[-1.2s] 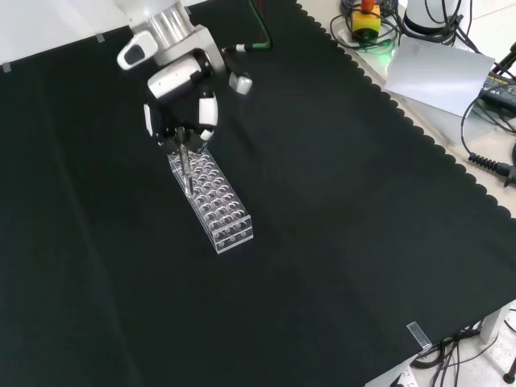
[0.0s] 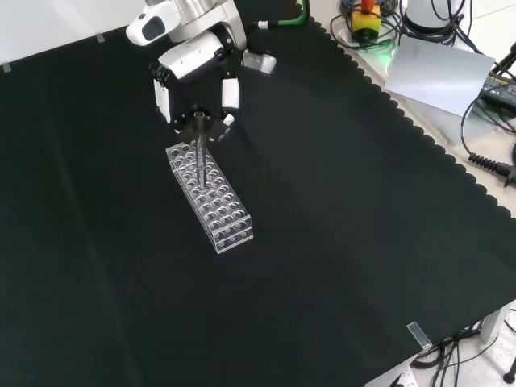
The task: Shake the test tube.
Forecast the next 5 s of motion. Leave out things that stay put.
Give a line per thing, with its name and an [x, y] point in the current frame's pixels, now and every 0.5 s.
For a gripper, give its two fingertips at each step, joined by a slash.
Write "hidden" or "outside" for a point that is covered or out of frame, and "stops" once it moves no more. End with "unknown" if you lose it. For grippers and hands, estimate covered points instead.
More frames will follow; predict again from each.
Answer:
clear glass test tube: [201, 151] [181, 110] [165, 72] [162, 65] [175, 101] [193, 135] [176, 99] [178, 108] [181, 117] [184, 127] [175, 103]
black and white robot gripper: [193, 135]/[207, 132] [174, 95]/[188, 93] [158, 58]/[171, 56] [155, 51]/[168, 50] [168, 87]/[182, 85] [186, 121]/[201, 119] [169, 85]/[182, 84] [171, 95]/[185, 93] [174, 104]/[188, 102] [177, 114]/[190, 111] [167, 90]/[181, 88]

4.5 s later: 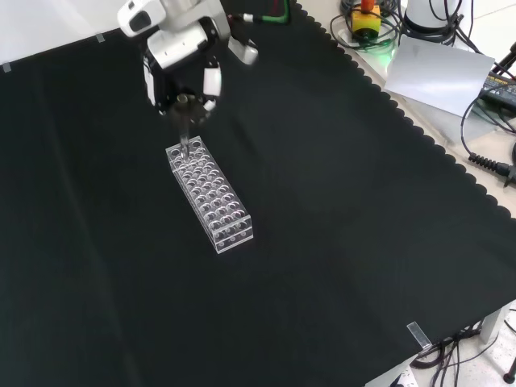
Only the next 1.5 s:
clear glass test tube: [184, 127] [175, 103] [165, 79] [160, 65]
black and white robot gripper: [177, 114]/[190, 111] [167, 90]/[181, 88] [157, 66]/[171, 64] [152, 52]/[165, 50]

